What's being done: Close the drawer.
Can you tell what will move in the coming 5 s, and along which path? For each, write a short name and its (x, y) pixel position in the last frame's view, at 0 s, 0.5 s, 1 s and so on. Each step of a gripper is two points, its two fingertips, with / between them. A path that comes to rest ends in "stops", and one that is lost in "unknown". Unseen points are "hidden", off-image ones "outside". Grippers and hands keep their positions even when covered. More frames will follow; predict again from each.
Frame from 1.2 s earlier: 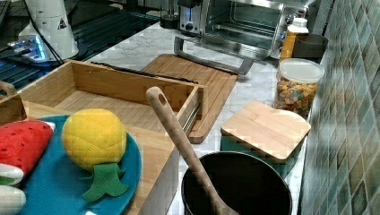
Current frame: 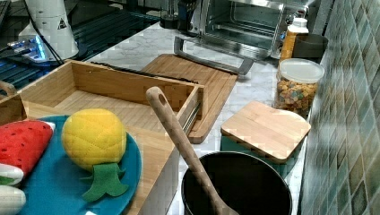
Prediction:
wooden drawer with black handle: (114, 102) (114, 102) (114, 102) (113, 103) (106, 110) (99, 116) (88, 127) (72, 144) (62, 154) stops
black robot gripper: (183, 33)/(186, 31) (176, 47)/(179, 46) (169, 62)/(172, 60) (162, 75)/(165, 73) (156, 82)/(159, 80) (150, 89)/(153, 87) (141, 100)/(144, 98) (128, 116)/(131, 113) (120, 125)/(124, 123) stops

